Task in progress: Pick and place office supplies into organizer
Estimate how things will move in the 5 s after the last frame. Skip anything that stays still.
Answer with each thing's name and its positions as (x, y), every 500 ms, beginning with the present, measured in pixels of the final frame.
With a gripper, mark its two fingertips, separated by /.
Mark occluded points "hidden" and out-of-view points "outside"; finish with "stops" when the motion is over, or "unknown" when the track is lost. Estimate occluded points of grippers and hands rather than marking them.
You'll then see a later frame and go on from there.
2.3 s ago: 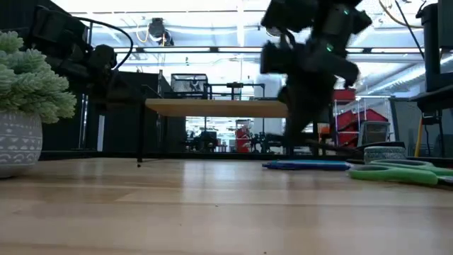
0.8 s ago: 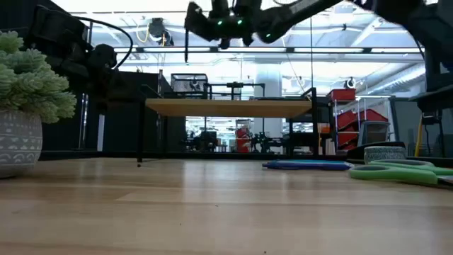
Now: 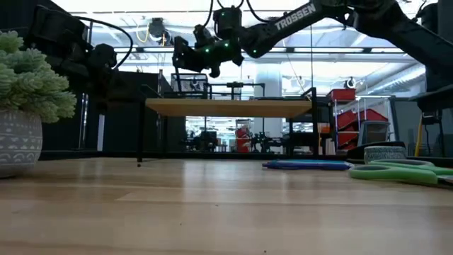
black pen: (178, 76) (179, 79) (179, 82) (180, 84) stops
dark blue pen: (306, 166) (306, 166) (306, 166) (306, 166) (306, 166) (306, 166) (306, 166) (306, 166) (306, 166) (287, 166) (267, 166)
right gripper: (173, 62)/(174, 65) (170, 60)/(172, 64) (167, 58)/(171, 64) (170, 41)/(177, 47) (205, 21)/(213, 27) (258, 61)/(260, 67) (292, 149)/(288, 147) (294, 170)/(291, 166) (293, 171)/(291, 168) (275, 161)/(274, 160) (257, 152)/(257, 152)

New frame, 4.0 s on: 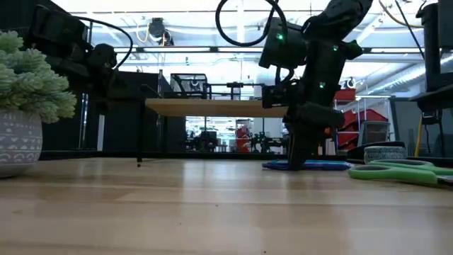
dark blue pen: (306, 166) (287, 166) (267, 166) (247, 166) (247, 167) (242, 161) (222, 128) (204, 96) (197, 70) (189, 45) (178, 57)
right gripper: (293, 171)/(291, 168) (275, 161)/(274, 160) (257, 152)/(257, 152) (239, 142)/(240, 144) (241, 159)/(242, 158) (238, 164)/(238, 161) (213, 126)/(215, 126) (192, 91)/(195, 92) (188, 66)/(191, 68) (184, 42)/(186, 44) (174, 53)/(176, 56)

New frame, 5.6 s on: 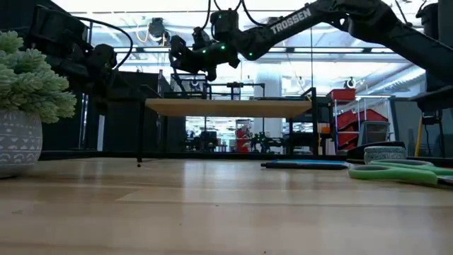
right gripper: (171, 65)/(173, 67) (168, 64)/(174, 68) (175, 49)/(183, 54) (188, 23)/(195, 29) (251, 57)/(254, 63) (285, 128)/(282, 129) (286, 159)/(283, 158) (286, 169)/(284, 166) stops

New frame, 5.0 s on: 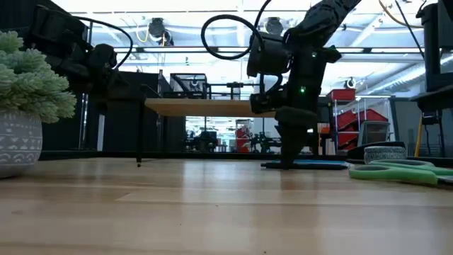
black pen: (304, 166) (305, 166) (269, 134) (232, 102) (202, 73) (195, 58) (188, 43) (179, 59) (181, 79) (181, 81) (182, 83)
right gripper: (285, 170)/(283, 166) (285, 169)/(283, 167) (251, 132)/(251, 131) (217, 94)/(218, 95) (189, 61)/(192, 63) (187, 47)/(189, 49) (185, 33)/(187, 35) (177, 50)/(178, 52) (173, 64)/(176, 67) (173, 70)/(176, 72) (172, 70)/(177, 73)

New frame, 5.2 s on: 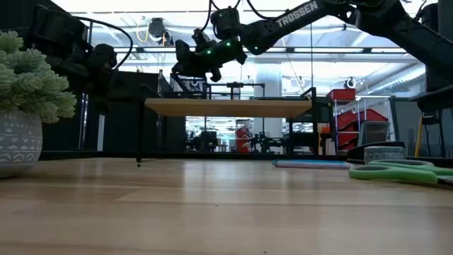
pale pink pen: (313, 165) (313, 165) (313, 165) (313, 165) (313, 165) (313, 165) (313, 165) (313, 165) (313, 165) (313, 165) (298, 155)
right gripper: (171, 69)/(178, 74) (176, 43)/(182, 48) (214, 42)/(220, 48) (259, 72)/(260, 76) (286, 110)/(283, 111) (297, 131)/(293, 131) (307, 148)/(303, 147) (311, 161)/(306, 159) (311, 164)/(308, 162) (310, 169)/(308, 166) (294, 157)/(294, 156)

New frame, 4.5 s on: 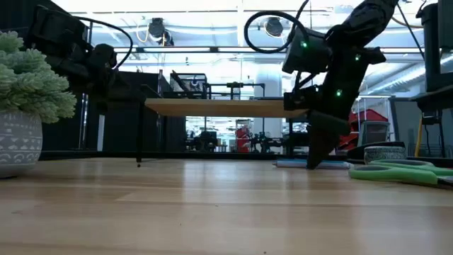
pale pink pen: (313, 165) (298, 155) (284, 145) (267, 125) (241, 67) (215, 8) (215, 7) (214, 6) (212, 13) (200, 45) (187, 79)
left gripper: (144, 98)/(137, 98) (145, 97)/(139, 97) (147, 96)/(141, 95) (151, 90)/(145, 87) (163, 62)/(157, 50) (176, 35)/(168, 13) (196, 31)/(192, 13) (217, 26)/(215, 13) (226, 34)/(224, 27) (204, 73)/(202, 71) (181, 109)/(177, 109)
right gripper: (310, 169)/(308, 166) (294, 157)/(294, 156) (279, 145)/(280, 145) (261, 123)/(263, 124) (236, 62)/(239, 63) (211, 0)/(214, 2) (211, 0)/(215, 3) (211, 0)/(216, 3) (210, 3)/(216, 9) (213, 22)/(218, 34) (215, 44)/(217, 56)

